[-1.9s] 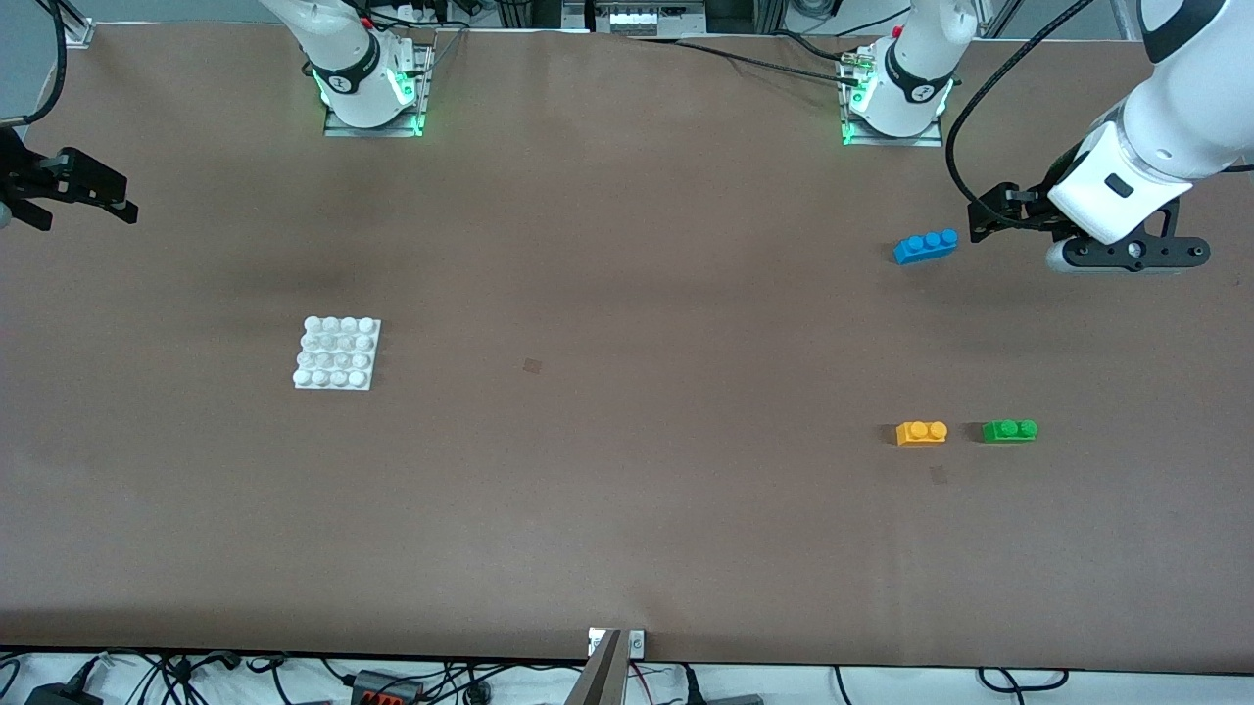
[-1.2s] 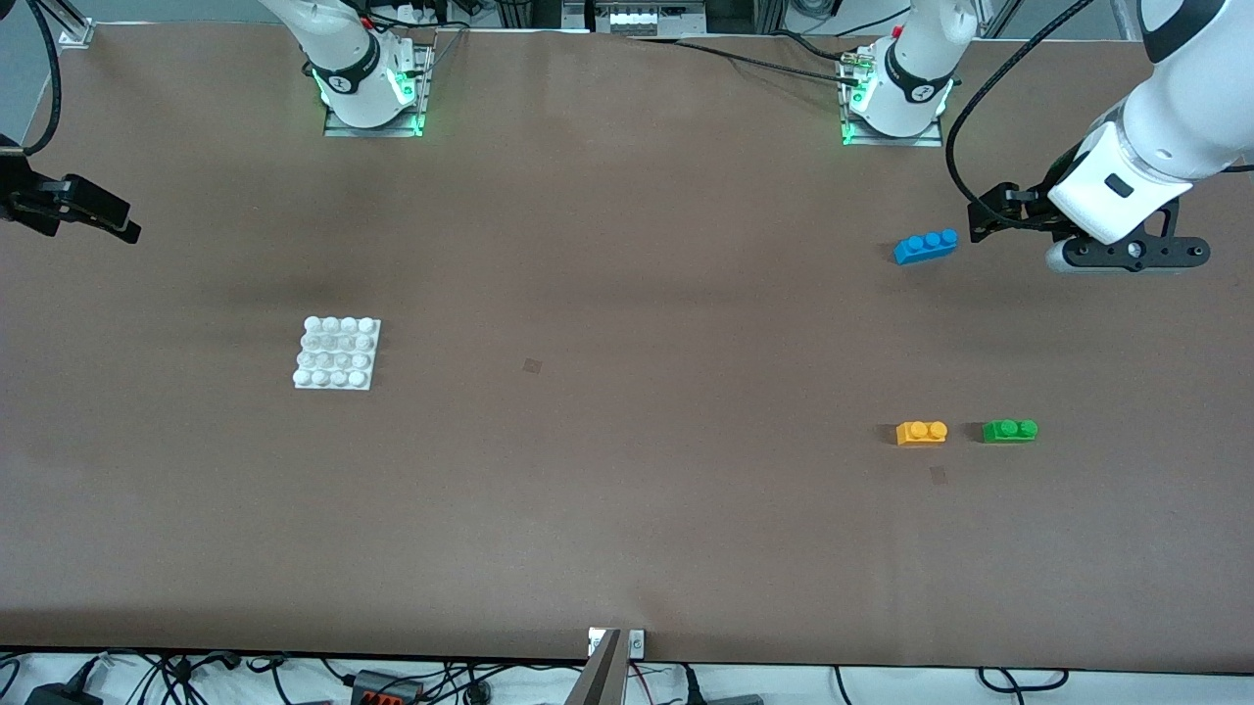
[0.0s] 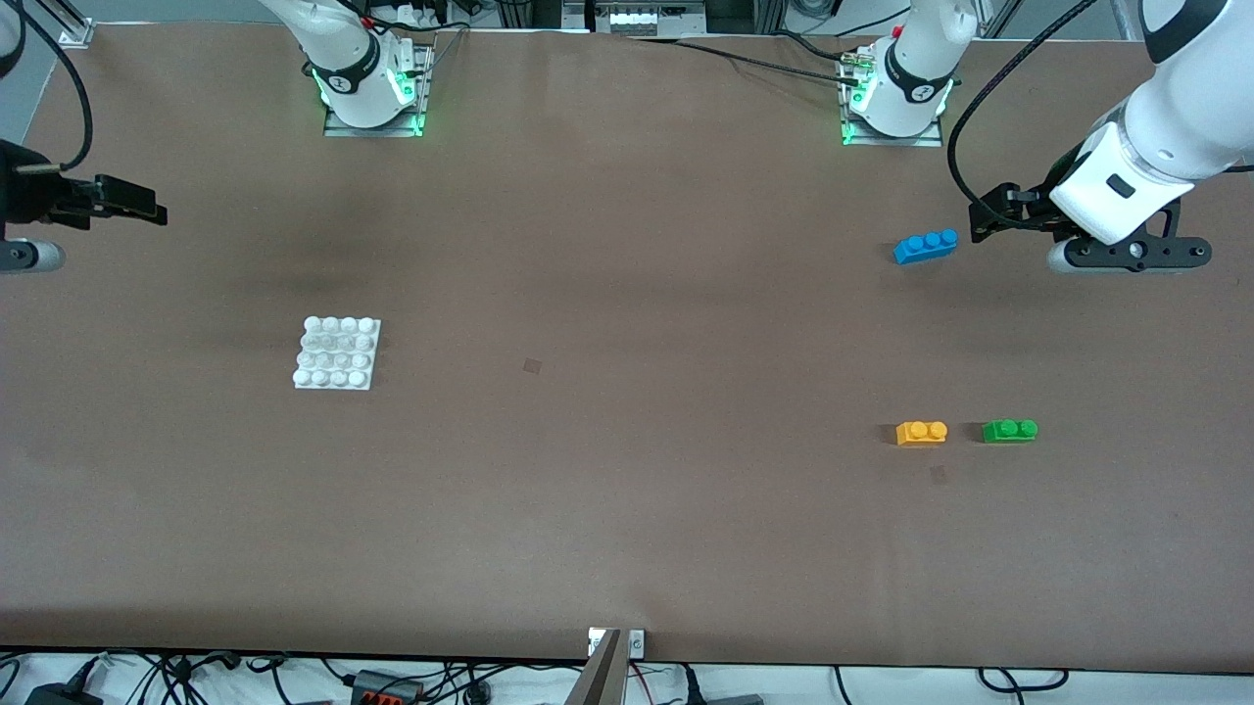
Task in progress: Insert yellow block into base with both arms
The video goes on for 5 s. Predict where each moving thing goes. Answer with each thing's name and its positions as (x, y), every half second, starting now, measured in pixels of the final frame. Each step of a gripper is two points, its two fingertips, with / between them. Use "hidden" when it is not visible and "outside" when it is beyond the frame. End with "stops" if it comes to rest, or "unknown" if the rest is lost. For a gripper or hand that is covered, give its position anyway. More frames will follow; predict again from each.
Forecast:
white studded base: (337, 352) (337, 352) (337, 352) (337, 352) (352, 353) (377, 354) (403, 354) (473, 355) (542, 356) (596, 360) (651, 359)
robot's left gripper: (975, 236)/(1050, 235) (976, 236)/(1051, 235) (976, 236)/(1051, 235) (976, 236)/(1051, 236) (976, 234)/(1051, 234) (979, 234)/(1054, 234) (976, 226)/(1052, 227) (959, 219)/(1035, 222) (967, 231)/(1039, 236) (931, 322)/(997, 326) (893, 406)/(950, 413)
robot's right gripper: (91, 221)/(162, 217) (185, 306)/(242, 303) (260, 339)/(306, 339) (290, 336)/(330, 337) (298, 338)/(325, 338) (300, 339)/(327, 338) (363, 344)/(390, 339) (439, 341)/(462, 336) (504, 345)/(527, 341) (557, 348)/(581, 344) (613, 345)/(637, 342)

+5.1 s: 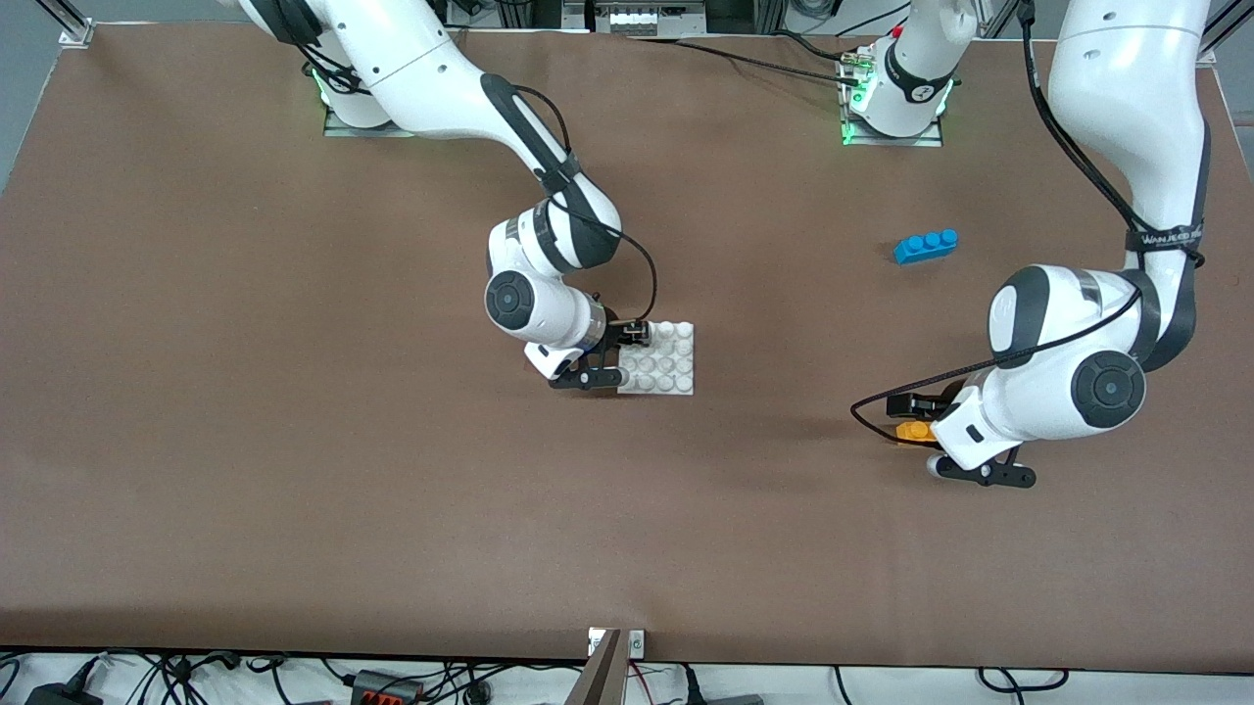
yellow block: (921, 433) (921, 433) (921, 433) (921, 433) (919, 433) (918, 433) (917, 434) (898, 427) (836, 401) (788, 380) hidden
robot's left gripper: (893, 410)/(950, 418) (901, 423)/(955, 435) (905, 427)/(958, 437) (903, 424)/(955, 434) (899, 420)/(950, 430) (897, 422)/(948, 431) (895, 427)/(944, 433) (899, 429)/(936, 434) (841, 405)/(878, 412) (736, 354)/(773, 360) (673, 331)/(711, 337)
robot's right gripper: (617, 344)/(642, 342) (620, 344)/(662, 339) (528, 343)/(581, 336) (356, 319)/(420, 309) (164, 264)/(233, 245) (108, 231)/(180, 210) (77, 256)/(154, 242) (84, 220)/(160, 225) (82, 219)/(159, 225) (73, 200)/(147, 210) (21, 204)/(103, 215)

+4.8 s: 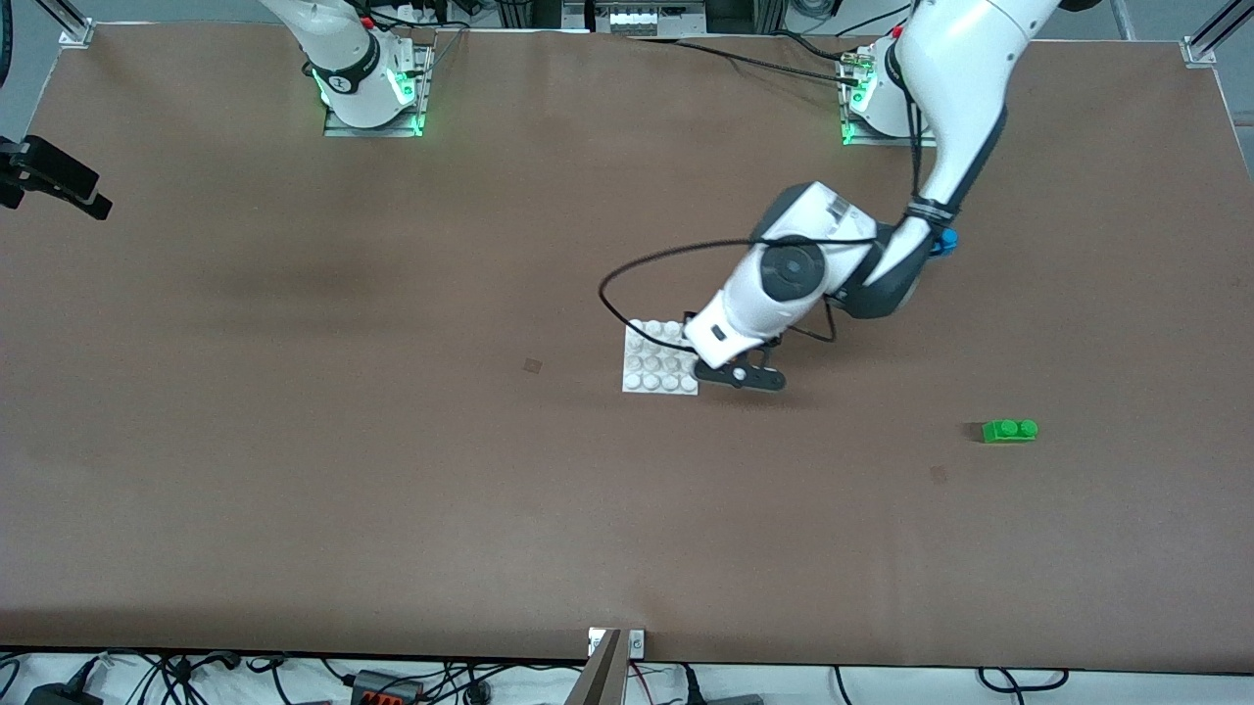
robot's left gripper: (697, 340)/(735, 346) (650, 329)/(687, 335) (648, 331)/(685, 337) (649, 332)/(685, 338) (644, 341)/(680, 346) (644, 340)/(680, 346) (644, 337)/(680, 342) (648, 333)/(683, 338) (648, 333)/(694, 339) (686, 356)/(741, 359) (786, 375)/(846, 383)

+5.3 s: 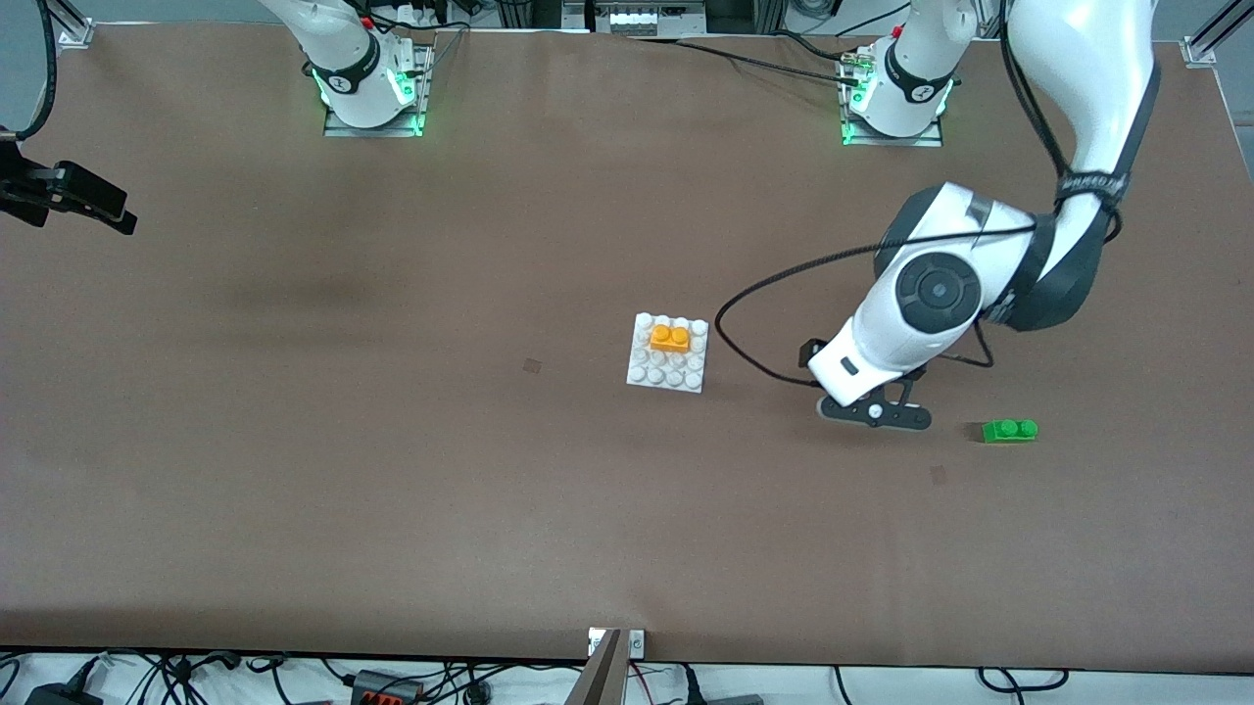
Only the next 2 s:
robot's left gripper: (818, 366)/(881, 374) (948, 294)/(1012, 302) (974, 236)/(1045, 246) stops

